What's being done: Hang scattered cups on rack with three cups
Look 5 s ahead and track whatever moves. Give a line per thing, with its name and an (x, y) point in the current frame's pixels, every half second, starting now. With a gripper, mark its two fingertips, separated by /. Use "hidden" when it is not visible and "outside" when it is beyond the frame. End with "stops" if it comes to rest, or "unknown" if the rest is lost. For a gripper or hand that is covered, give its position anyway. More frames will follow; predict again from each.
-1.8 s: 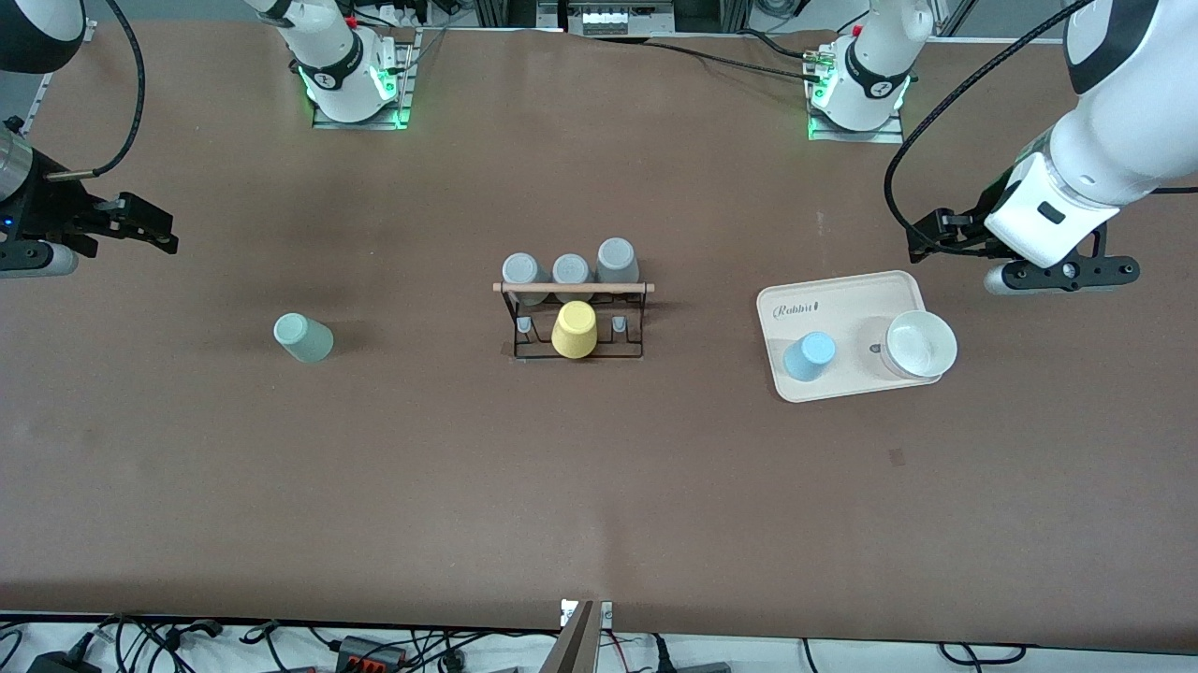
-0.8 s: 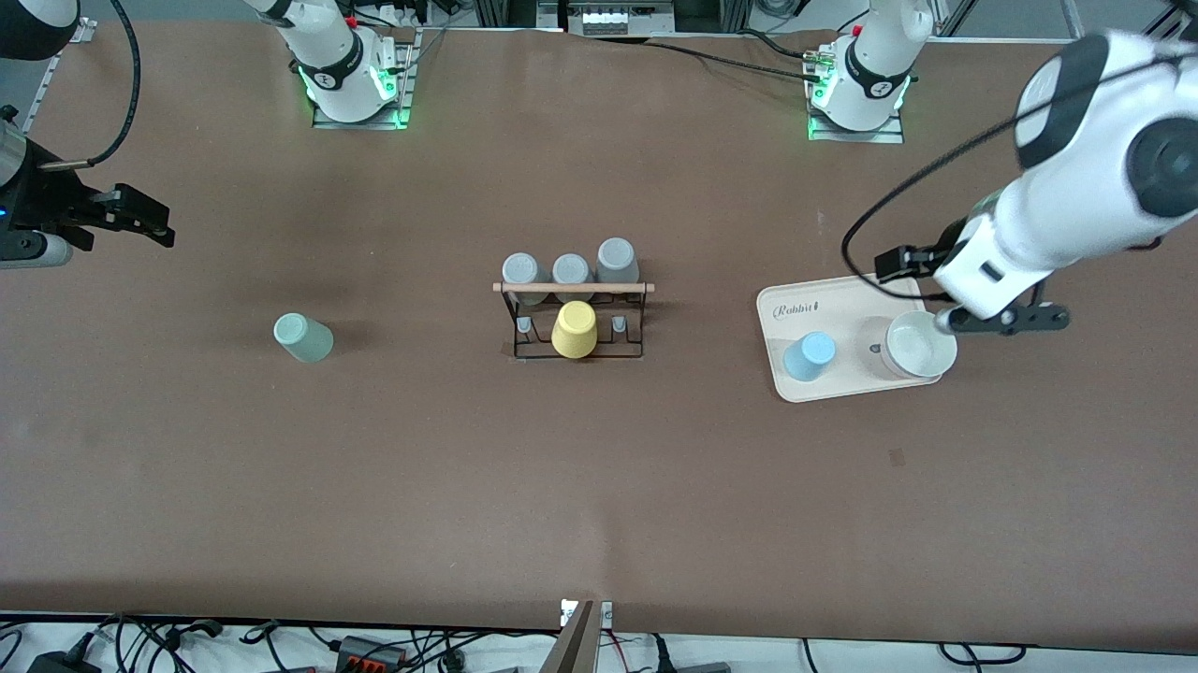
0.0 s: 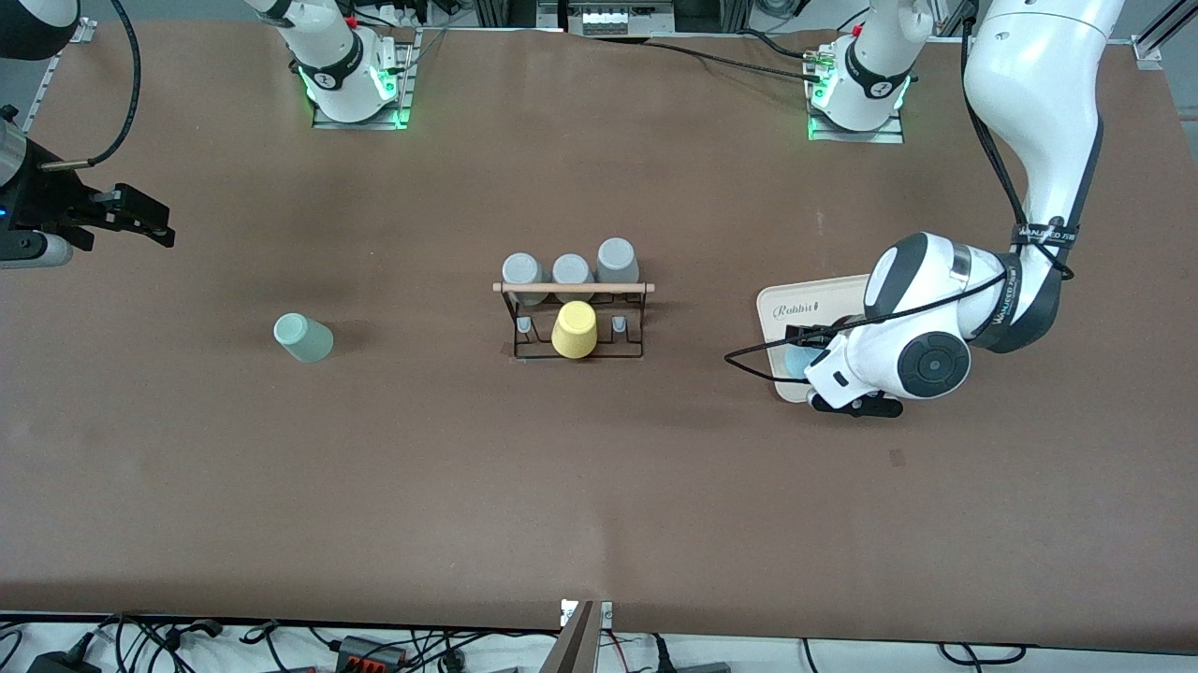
light blue cup: (809, 355) (809, 355) (809, 355) (814, 354) (805, 349) (748, 324) (692, 301) (657, 311) (635, 317) (629, 323) (619, 327)
robot's left gripper: (799, 332)/(853, 336) (800, 352)/(851, 355) (798, 349)/(849, 352) (805, 347)/(839, 348) (814, 339)/(851, 340) (781, 273)/(819, 273) (680, 296)/(718, 289) (633, 316)/(670, 308) (626, 314)/(663, 306) stops

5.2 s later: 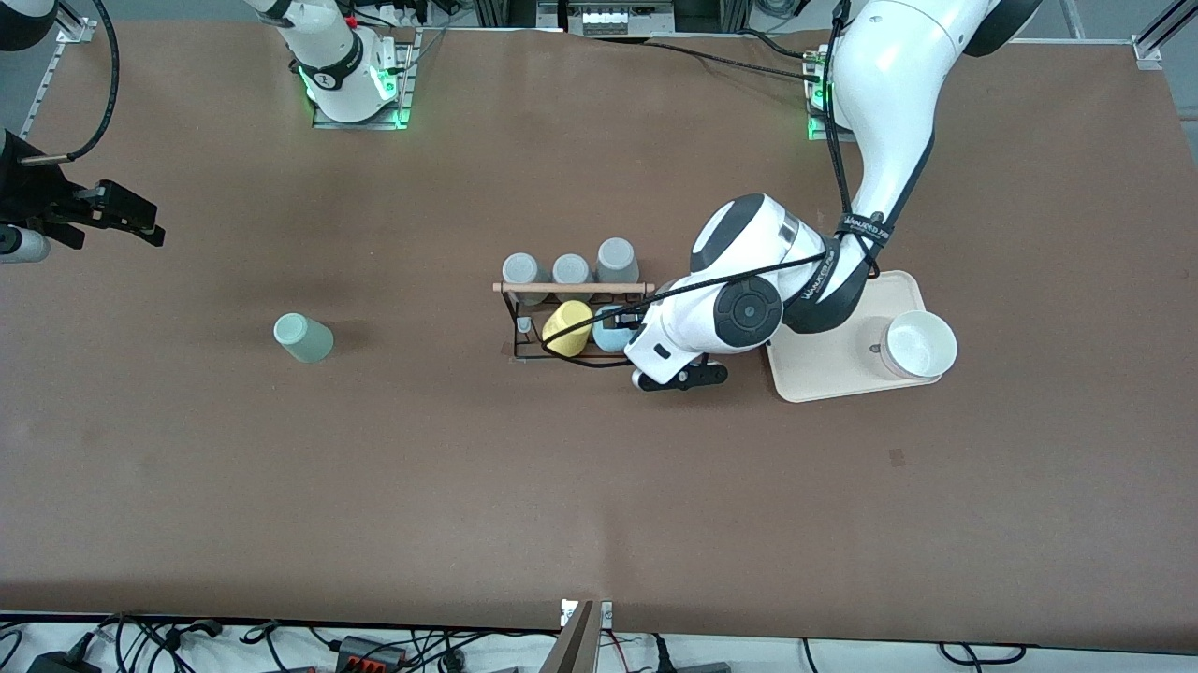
pale green cup: (303, 336) (303, 336) (303, 336) (303, 336) (303, 336) (303, 336) (303, 336) (303, 339) (308, 345) (367, 349) (463, 332)
robot's left gripper: (615, 319)/(662, 314) (675, 312)/(735, 305) (811, 335)/(875, 326) (876, 314)/(947, 305) (902, 301)/(971, 294) (912, 304)/(981, 296) (915, 294)/(984, 286) stops
robot's right gripper: (84, 241)/(158, 239) (82, 241)/(155, 240) (81, 241)/(155, 240) (90, 247)/(162, 245) (164, 305)/(225, 303) (233, 334)/(285, 333) (266, 336)/(315, 332) (273, 338)/(321, 334) (277, 346)/(313, 343) (337, 352)/(376, 346) (444, 328)/(483, 327)

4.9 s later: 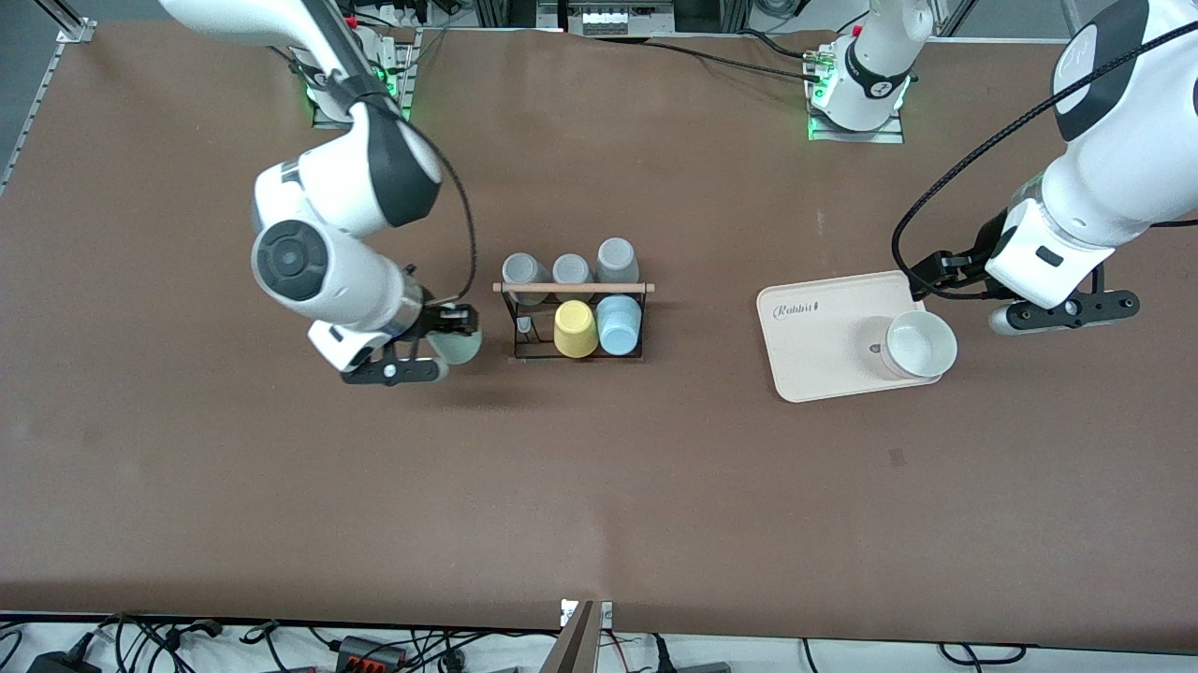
pale green cup: (453, 335) (504, 323) (529, 328) (539, 331) (528, 337) stops
robot's right gripper: (427, 331)/(467, 330) (478, 318)/(518, 317) (497, 326)/(536, 325) (512, 324)/(550, 324) (496, 335)/(534, 336) (500, 332)/(538, 332) (502, 331)/(540, 331) (494, 332)/(545, 334) (444, 346)/(504, 354) (284, 380)/(350, 386) (171, 364)/(242, 369)

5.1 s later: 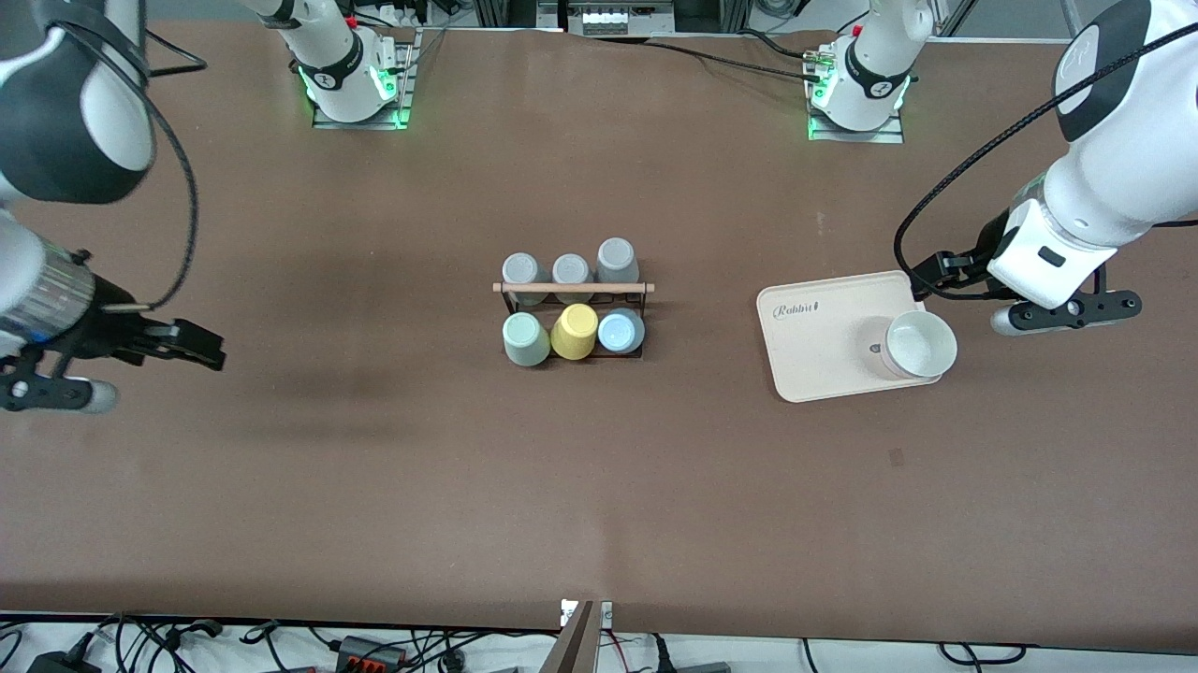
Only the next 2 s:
robot's right gripper: (145, 357)/(217, 362) (83, 334)/(161, 335) (91, 323)/(167, 322) (106, 276)/(180, 274) (104, 256)/(178, 255)

